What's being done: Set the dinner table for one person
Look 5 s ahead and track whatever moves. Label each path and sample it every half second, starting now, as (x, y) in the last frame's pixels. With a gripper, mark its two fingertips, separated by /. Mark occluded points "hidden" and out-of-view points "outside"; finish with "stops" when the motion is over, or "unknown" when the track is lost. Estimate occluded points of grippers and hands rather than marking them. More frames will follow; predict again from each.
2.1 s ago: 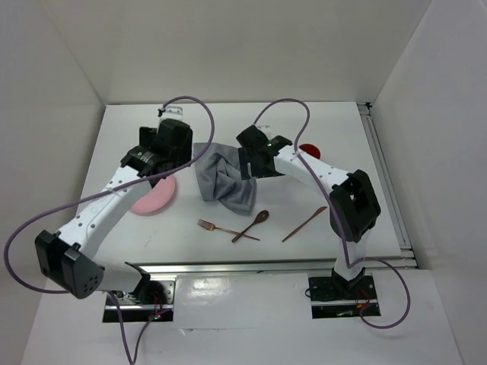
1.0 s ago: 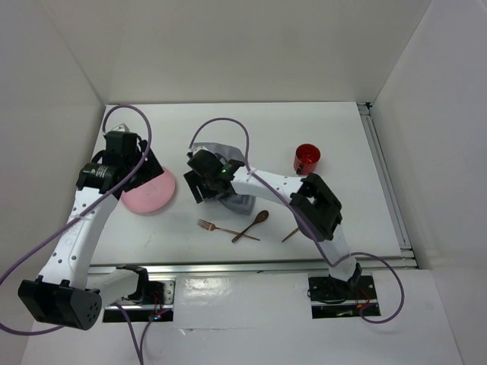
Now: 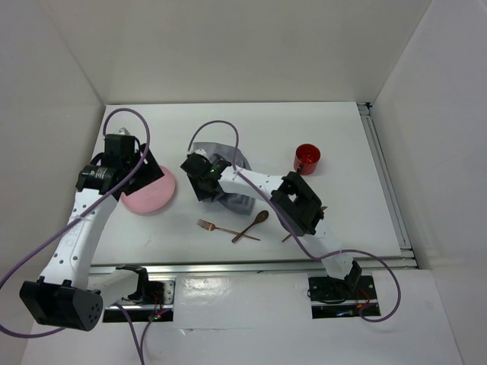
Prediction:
grey cloth placemat: (224, 177) (223, 176) (228, 169) (236, 175) (236, 175) (236, 175) (237, 156) (237, 116) (223, 164) (218, 164) (218, 164)
robot's left gripper: (141, 184)/(161, 173) (144, 183)/(162, 173) (174, 202)/(189, 192) (184, 212)/(193, 192) (198, 208)/(200, 185) (210, 192)/(211, 180) (197, 140)/(197, 139) (184, 88)/(184, 88) (181, 180)/(181, 179) (171, 166)/(172, 166) (172, 174)/(172, 174)
robot's right gripper: (203, 195)/(212, 191) (194, 166)/(194, 166) (222, 140)/(222, 140) (225, 146)/(225, 146) (225, 146)/(225, 146) (224, 147)/(224, 147) (235, 132)/(235, 132) (252, 118)/(262, 120) (272, 182)/(278, 184) (224, 165)/(236, 166) (223, 176)/(236, 176)

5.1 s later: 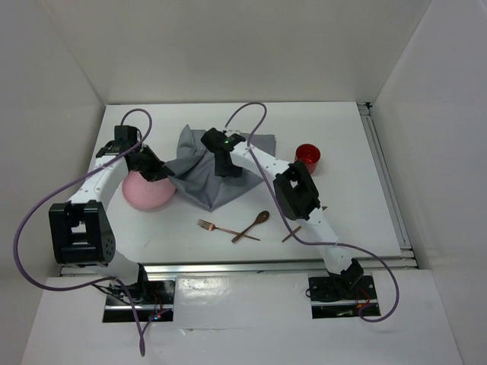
grey cloth placemat: (218, 164) (219, 162) (225, 149) (221, 163) (232, 134) (235, 137) (235, 164) stops
pink plate: (150, 185) (150, 185) (150, 185) (150, 185) (150, 185) (150, 185) (150, 185) (150, 185) (150, 185) (149, 185) (146, 168)
robot's left gripper: (172, 174)/(172, 174) (171, 172)/(171, 172) (157, 124)/(157, 124) (153, 114)/(154, 114) (169, 87)/(169, 87) (178, 156)/(183, 151) (170, 159)/(171, 158) (191, 174)/(191, 174) (147, 182)/(164, 170) (129, 219)/(141, 201) (128, 200)/(128, 200)
robot's right gripper: (224, 176)/(236, 176) (234, 163)/(234, 163) (274, 129)/(274, 129) (292, 118)/(292, 118) (292, 88)/(292, 88) (287, 142)/(290, 144) (288, 158)/(288, 158) (269, 175)/(269, 175) (265, 179)/(266, 179) (257, 172)/(274, 175) (264, 170)/(282, 173)

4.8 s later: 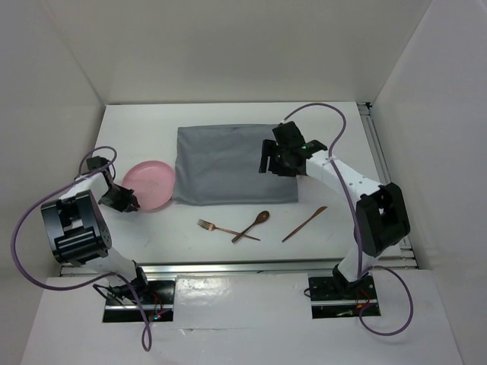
pink plate: (148, 185) (147, 145) (224, 143) (240, 154) (239, 159) (236, 160) stops
red mug: hidden (307, 159) (307, 159) (307, 159) (306, 156) (305, 149) (286, 133) (274, 128) stops
robot's left gripper: (135, 209)/(136, 207) (131, 165)/(131, 165) (207, 152)/(207, 152) (218, 167)/(218, 167) (207, 172)/(219, 166) (193, 156)/(215, 146) (169, 155)/(194, 146) (161, 191)/(186, 183) (163, 203)/(188, 196) (209, 216)/(226, 222) (239, 226)/(254, 235)
robot's right gripper: (261, 171)/(279, 173) (269, 167)/(288, 170) (288, 163)/(307, 169) (318, 155)/(335, 165) (314, 157)/(328, 166) (316, 158)/(317, 158) (296, 121)/(296, 121) (286, 132)/(287, 132) (276, 126)/(294, 131) (298, 171)/(312, 178) (301, 216)/(314, 226)

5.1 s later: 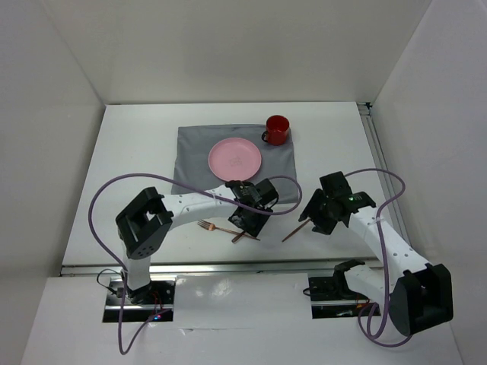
brown wooden spoon: (252, 226) (253, 226) (253, 226) (253, 227) (255, 223) (263, 203) (263, 170) (274, 170) (271, 174) stops
copper knife: (305, 224) (305, 224) (305, 224) (305, 224) (305, 224) (305, 224) (305, 224) (305, 224) (305, 224) (303, 210) (295, 184)
robot's left gripper: (240, 226)/(254, 235) (244, 221)/(253, 226) (242, 221)/(252, 227) (241, 224)/(253, 231) (245, 230)/(253, 235) (261, 202)/(261, 202) (262, 175)/(262, 175) (273, 175)/(273, 175) (266, 180)/(283, 175) (274, 147)/(293, 145) (223, 179)/(241, 176)
robot's right gripper: (300, 219)/(313, 228) (299, 221)/(311, 230) (299, 220)/(312, 229) (299, 219)/(312, 229) (299, 219)/(312, 229) (299, 220)/(311, 230) (297, 221)/(310, 231) (298, 224)/(308, 232) (297, 223)/(305, 229) (307, 219)/(307, 219) (292, 175)/(292, 175)

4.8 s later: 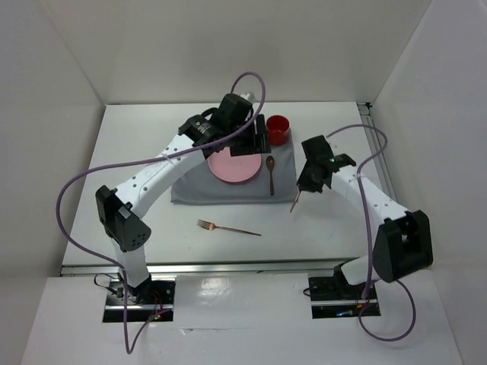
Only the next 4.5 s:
copper knife: (301, 189) (287, 179) (281, 175) stops
copper fork: (228, 229) (228, 229) (228, 229) (228, 229) (230, 227) (225, 235) (203, 196) (192, 170) stops
robot's left gripper: (252, 153)/(271, 150) (198, 180)/(216, 174) (192, 206)/(210, 199) (211, 227)/(230, 217) (221, 232)/(234, 220) (224, 234)/(224, 234) (197, 184)/(197, 184) (190, 156)/(190, 156) (188, 165)/(200, 166) (180, 145)/(199, 144)
robot's right gripper: (302, 188)/(302, 188) (282, 174)/(282, 174) (277, 177)/(283, 177) (279, 159)/(296, 161) (285, 170)/(303, 172) (287, 174)/(305, 176) (284, 175)/(302, 177) (291, 179)/(311, 185) (296, 185)/(319, 193) (303, 167)/(329, 176)

